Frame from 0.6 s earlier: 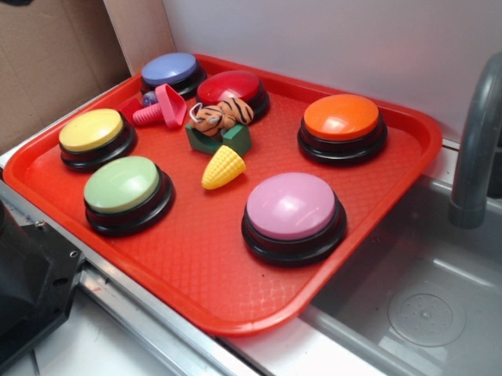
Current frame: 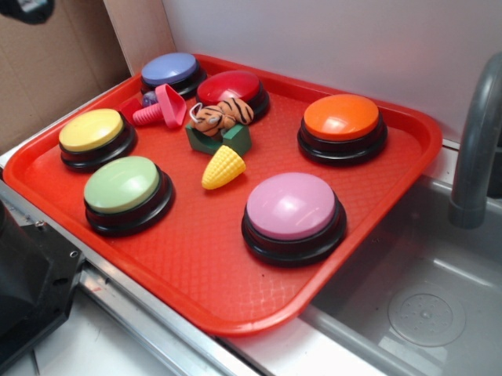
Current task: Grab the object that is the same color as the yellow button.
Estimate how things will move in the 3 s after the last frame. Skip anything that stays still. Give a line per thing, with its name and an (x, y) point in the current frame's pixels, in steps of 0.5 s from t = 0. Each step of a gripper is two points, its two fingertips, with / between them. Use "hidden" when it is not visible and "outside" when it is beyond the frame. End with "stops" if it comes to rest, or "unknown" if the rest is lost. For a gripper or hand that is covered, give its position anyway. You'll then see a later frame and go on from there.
yellow toy corn: (224, 168) (224, 168) (224, 168) (224, 168) (224, 168) (214, 161) (183, 130)
robot's right gripper: (3, 3)/(41, 15) (69, 43)/(104, 58) (127, 96)/(166, 109) (178, 144)/(221, 158) (202, 167)/(246, 183) (212, 171)/(245, 184) (176, 136)/(207, 147)

